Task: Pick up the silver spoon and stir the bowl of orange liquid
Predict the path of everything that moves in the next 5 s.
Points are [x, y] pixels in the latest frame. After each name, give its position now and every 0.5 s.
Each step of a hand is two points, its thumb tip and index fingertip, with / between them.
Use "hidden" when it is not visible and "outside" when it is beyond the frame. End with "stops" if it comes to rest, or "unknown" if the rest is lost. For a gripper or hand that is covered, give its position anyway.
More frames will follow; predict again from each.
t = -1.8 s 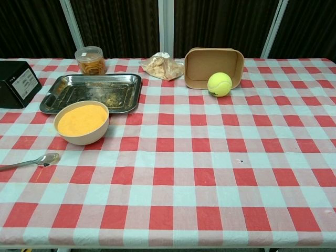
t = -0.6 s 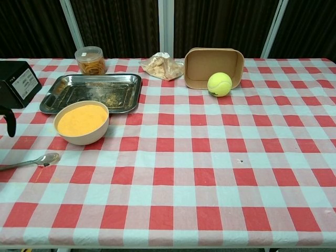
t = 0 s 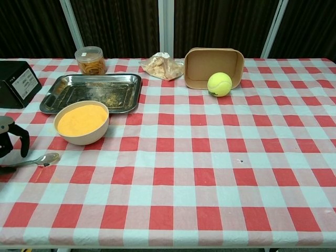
silver spoon: [30, 162] [33, 163] [21, 142] [25, 123] [65, 111] [71, 116] [71, 117] [71, 117] [71, 117] [70, 117] [66, 111]
robot hand: [15, 169]/[24, 156] [19, 171]/[25, 162] [8, 147]/[13, 139] [12, 124]/[17, 118] [52, 111]/[57, 107] [59, 110]/[72, 99] [56, 114]/[66, 103] [52, 117]/[60, 109] [51, 117]/[57, 110] [51, 116]/[56, 111] [48, 107]/[53, 102]

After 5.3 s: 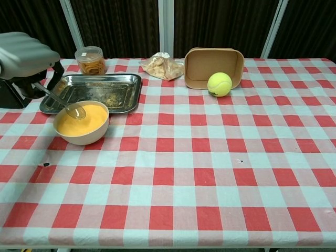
silver spoon: [61, 102] [64, 103] [70, 110] [71, 114] [67, 105] [68, 104] [74, 113] [69, 109] [62, 100] [64, 95] [66, 92]
robot hand: [44, 94]/[48, 90] [46, 91]/[50, 87] [54, 102]/[60, 97] [55, 110]/[61, 104] [50, 97]/[55, 92] [51, 95]/[56, 90] [61, 110]/[66, 104] [54, 103]/[58, 98] [43, 90]/[47, 85] [45, 82]/[49, 77] [48, 79]/[53, 74]

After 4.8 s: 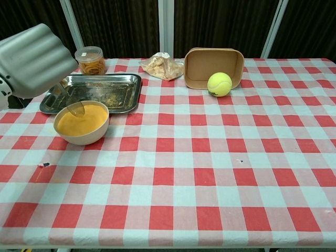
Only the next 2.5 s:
silver spoon: [68, 96] [64, 87] [66, 89] [80, 79] [82, 99] [83, 98]
robot hand: [50, 82]/[55, 77] [46, 74]/[51, 69] [45, 75]/[50, 70] [65, 77]/[68, 71] [79, 81]/[86, 68] [25, 67]/[38, 42]

